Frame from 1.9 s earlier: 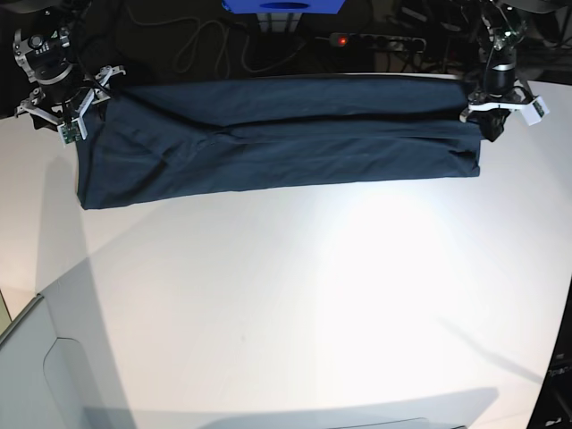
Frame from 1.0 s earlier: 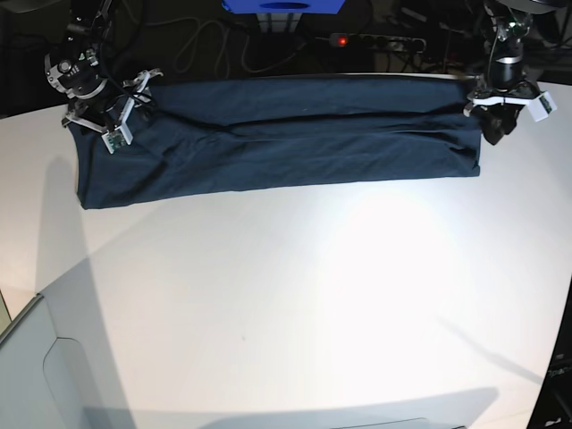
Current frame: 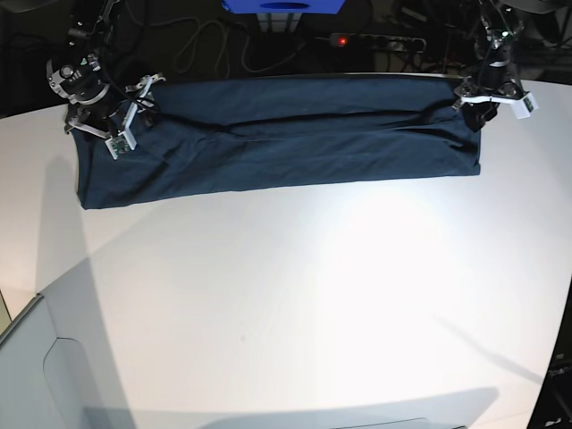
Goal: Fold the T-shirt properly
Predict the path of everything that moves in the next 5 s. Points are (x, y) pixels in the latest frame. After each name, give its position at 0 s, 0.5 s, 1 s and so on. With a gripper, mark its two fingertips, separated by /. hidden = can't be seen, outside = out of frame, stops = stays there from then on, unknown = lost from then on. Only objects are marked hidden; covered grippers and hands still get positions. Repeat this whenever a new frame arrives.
dark blue T-shirt: (270, 137) (270, 137) (267, 137) (240, 140) (222, 139) (217, 139) (215, 139) (213, 139) (213, 140) (214, 142) (222, 145)
robot's left gripper: (495, 113)/(484, 122) (492, 114)/(482, 121) (480, 125)/(478, 126) (371, 156)/(369, 156) (272, 147)/(270, 146) (240, 153)/(238, 151) (238, 148)/(232, 145) (254, 173)/(230, 159) (376, 177)/(352, 173) (396, 172)/(373, 171) (392, 156)/(371, 157)
robot's right gripper: (141, 132)/(115, 143) (143, 132)/(117, 143) (143, 132)/(117, 143) (143, 132)/(117, 143) (142, 132)/(116, 143) (139, 133)/(113, 144) (139, 133)/(113, 144) (110, 151)/(81, 161) (85, 155)/(59, 157) (92, 153)/(68, 153) (97, 163)/(95, 163)

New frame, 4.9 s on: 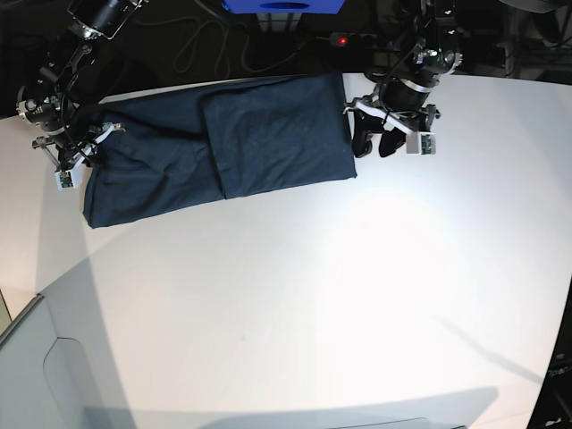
dark blue T-shirt: (218, 146) (239, 144) (261, 142) (276, 140) (284, 139) (287, 138) stops
robot's left gripper: (394, 158)/(372, 158) (389, 161)/(367, 163) (388, 161)/(367, 162) (388, 159)/(367, 161) (388, 159)/(367, 161) (391, 159)/(370, 160) (421, 149)/(399, 151) (441, 148)/(419, 152) (442, 149)/(421, 152) (465, 146)/(444, 151) (468, 150)/(447, 155)
robot's right gripper: (95, 162)/(93, 162) (93, 172)/(91, 172) (195, 168)/(193, 169) (291, 150)/(289, 153) (322, 138)/(321, 141) (337, 140)/(335, 142) (337, 154)/(335, 156) (341, 142)/(340, 144) (345, 130)/(324, 162) (304, 128)/(280, 159) (311, 118)/(292, 143)

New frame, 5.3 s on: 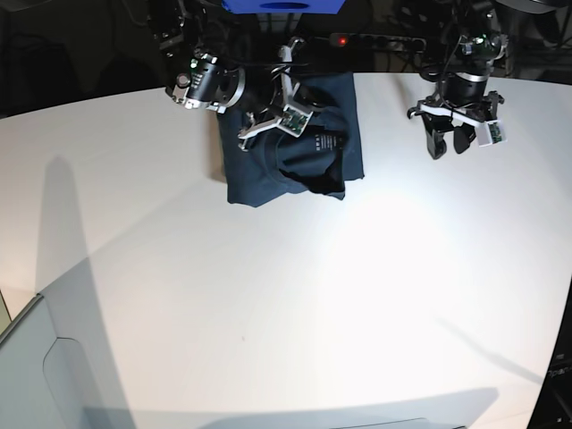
robot's left gripper: (468, 151)/(447, 156) (470, 150)/(449, 156) (501, 153)/(480, 159) (508, 148)/(487, 155) (458, 168)/(436, 174) (404, 186)/(377, 191) (378, 190)/(352, 195) (367, 183)/(355, 185) (367, 189)/(365, 189) (384, 176)/(383, 177) (384, 170)/(383, 171)
robot's right gripper: (310, 120)/(309, 122) (329, 103)/(328, 105) (356, 87)/(355, 89) (357, 87)/(357, 89) (349, 94)/(340, 133) (273, 157)/(249, 190) (269, 159)/(245, 192) (269, 159)/(245, 192) (269, 159)/(245, 192) (269, 155)/(245, 187) (269, 155)/(245, 187)

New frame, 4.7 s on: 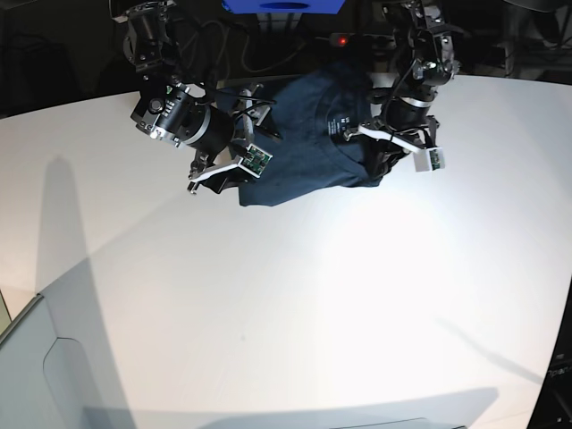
dark blue T-shirt: (299, 135) (299, 134) (299, 134) (300, 134) (300, 134) (300, 136) (291, 145) (252, 170) (232, 174) (212, 177) (212, 178)
robot's left gripper: (388, 175)/(387, 175) (384, 168)/(383, 169) (401, 166)/(376, 172) (407, 136)/(384, 144) (375, 125)/(352, 132) (371, 122)/(358, 126) (367, 154)/(363, 155) (299, 236)/(295, 233) (227, 241)/(226, 236) (227, 258)/(224, 240) (284, 334)/(271, 317)
robot's right gripper: (269, 155)/(245, 187) (269, 156)/(245, 187) (269, 156)/(245, 188) (270, 159)/(245, 192) (270, 156)/(245, 189) (249, 167)/(222, 197) (210, 182)/(179, 208) (164, 185)/(130, 205) (139, 175)/(104, 189) (139, 170)/(105, 185) (126, 184)/(117, 187)

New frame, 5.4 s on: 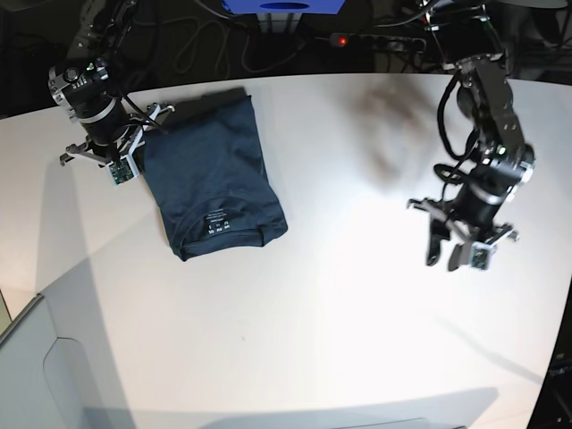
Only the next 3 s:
robot's left gripper: (458, 274)/(439, 271) (489, 227)/(471, 227) (490, 217)/(473, 217) (484, 191)/(468, 190) (485, 164)/(468, 163) (484, 81)/(484, 81) outside
robot's right gripper: (130, 180)/(130, 180) (149, 150)/(148, 150) (129, 156)/(129, 156) (131, 135)/(130, 135) (132, 125)/(131, 125) (102, 41)/(102, 42) (146, 9)/(145, 10)

